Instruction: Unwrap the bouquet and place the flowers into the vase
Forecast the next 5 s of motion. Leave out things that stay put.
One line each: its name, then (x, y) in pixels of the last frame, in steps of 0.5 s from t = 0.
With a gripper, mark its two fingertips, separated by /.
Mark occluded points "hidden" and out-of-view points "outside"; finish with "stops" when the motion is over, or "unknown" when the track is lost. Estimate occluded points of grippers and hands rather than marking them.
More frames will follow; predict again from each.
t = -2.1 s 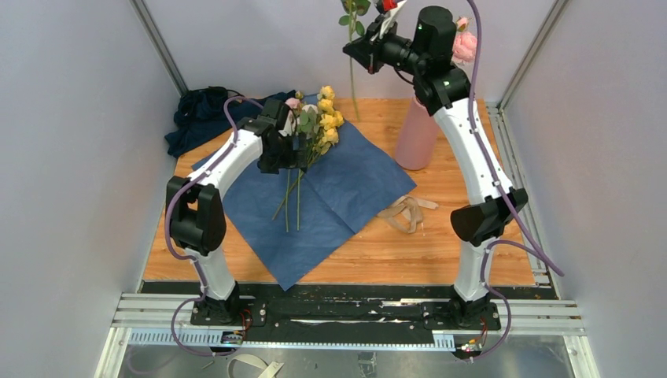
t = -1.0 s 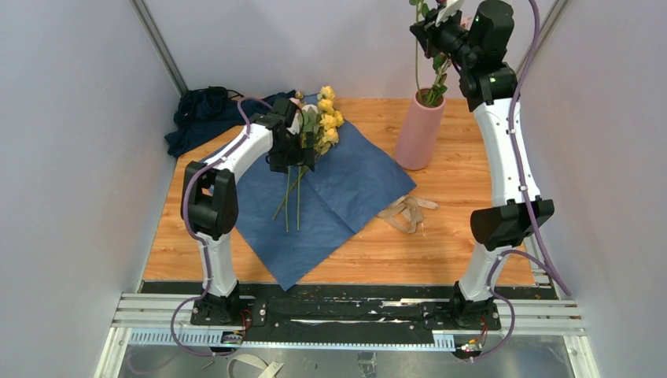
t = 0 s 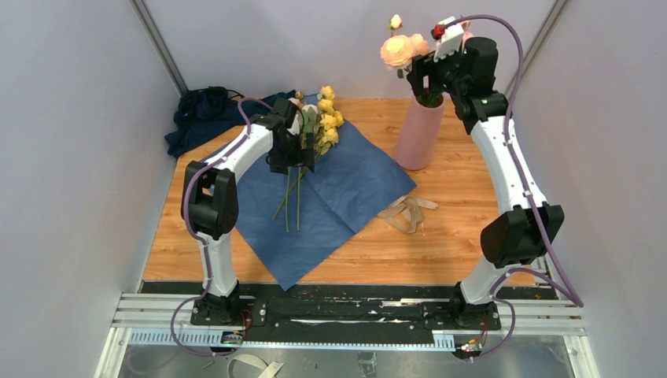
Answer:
pink rose stem: (292, 141) (292, 141) (291, 141) (287, 141) (279, 121) (277, 81) (298, 74) (310, 73) (311, 68) (310, 67) (319, 52)
robot's left gripper: (288, 174)/(314, 170) (280, 170)/(301, 167) (277, 181)/(290, 180) (283, 184)/(283, 184) (280, 163)/(280, 163) (276, 143)/(276, 143) (300, 139)/(300, 139) (311, 145)/(311, 145) (306, 145)/(306, 145) (304, 143)/(304, 143) (286, 139)/(316, 144)
robot's right gripper: (408, 76)/(432, 64) (416, 65)/(444, 50) (407, 69)/(429, 56) (400, 73)/(421, 60) (376, 78)/(390, 59) (320, 124)/(333, 111) (295, 115)/(307, 103) (292, 113)/(302, 103) (296, 109)/(300, 105) (302, 107)/(302, 107) (307, 105)/(307, 104)

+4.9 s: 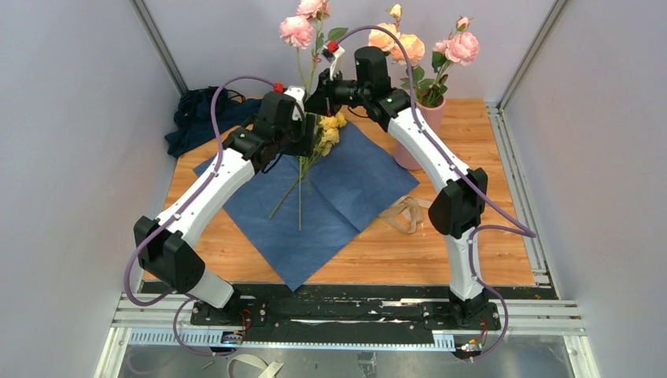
pink rose stem: (307, 63) (352, 19) (428, 19) (450, 28) (432, 45) (423, 56) stops
white rose stem: (305, 144) (305, 144) (305, 144) (305, 144) (305, 144) (305, 144) (304, 144) (302, 144) (302, 131) (304, 97) (318, 79)
robot's left gripper: (292, 141)/(312, 145) (285, 141)/(315, 145) (292, 149)/(321, 151) (293, 151)/(322, 152) (296, 147)/(325, 147) (284, 166)/(304, 165) (288, 175)/(302, 174) (296, 185)/(296, 185) (295, 172)/(295, 172) (295, 148)/(295, 148) (307, 134)/(307, 134)
robot's right gripper: (303, 107)/(303, 107) (346, 59)/(346, 59) (446, 28)/(447, 28) (447, 52)/(448, 52) (421, 105)/(444, 94) (429, 108)/(450, 96) (427, 117)/(443, 107) (423, 118)/(439, 109) (424, 115)/(439, 105) (361, 127)/(369, 116) (321, 124)/(334, 114)

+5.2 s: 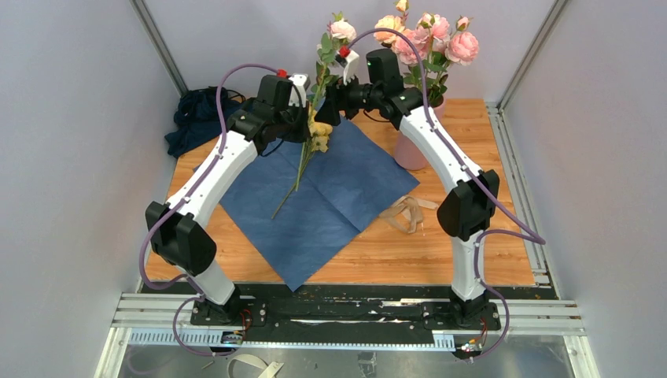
white rose stem: (325, 75) (331, 77) (326, 65) (356, 39) (431, 22) (461, 22) (454, 40) (444, 63) stops
robot's left gripper: (311, 134)/(311, 134) (321, 139)/(321, 139) (311, 137)/(323, 140) (304, 142)/(326, 146) (310, 148)/(327, 150) (308, 151)/(327, 154) (300, 153)/(328, 156) (295, 162)/(317, 163) (284, 178)/(299, 180) (293, 189)/(295, 190) (297, 187)/(297, 187)
robot's right gripper: (316, 118)/(328, 108) (311, 110)/(321, 104) (314, 105)/(314, 105) (346, 67)/(346, 67) (437, 36)/(437, 36) (458, 27)/(458, 27) (431, 69)/(446, 64) (438, 73)/(465, 62) (442, 69)/(471, 57) (430, 76)/(455, 63) (370, 98)/(386, 71)

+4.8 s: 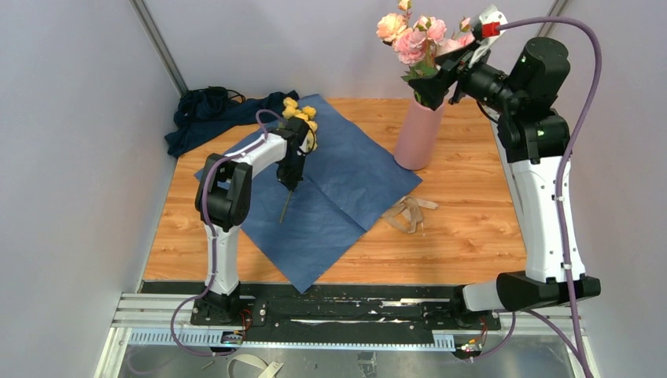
yellow flower stem: (297, 143) (306, 135) (310, 136) (311, 136) (311, 136) (314, 115) (322, 75) (335, 36) (413, 17) (453, 15) (450, 26)
robot's left gripper: (295, 190)/(295, 190) (299, 172)/(299, 172) (298, 166)/(298, 166) (299, 166)/(299, 166) (301, 165)/(301, 165) (300, 168)/(300, 168) (296, 165)/(296, 165) (285, 152)/(298, 151) (295, 155)/(307, 153) stops
robot's right gripper: (409, 80)/(432, 59) (340, 118)/(353, 104) (321, 143)/(337, 139) (301, 152)/(316, 154) (299, 160)/(313, 166) (305, 157)/(305, 157) (306, 135)/(306, 135) (328, 70)/(329, 70) (405, 34)/(405, 34) (452, 26)/(453, 25) (438, 52)/(439, 51)

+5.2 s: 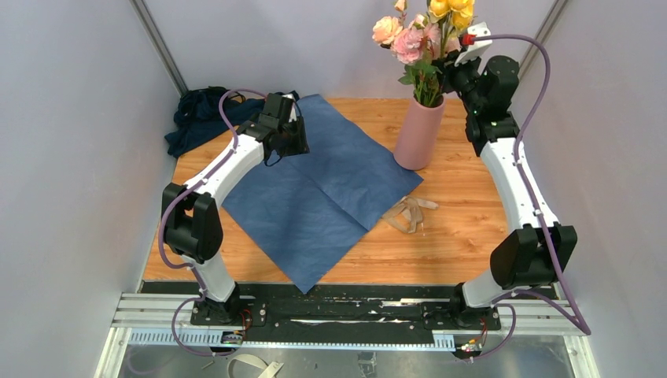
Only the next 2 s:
yellow flower stem: (446, 31) (444, 39) (442, 47) (440, 52) (440, 54)
robot's right gripper: (436, 60)/(437, 60) (428, 87)/(431, 86) (432, 71)/(437, 69) (431, 80)/(431, 80) (419, 90)/(438, 86)

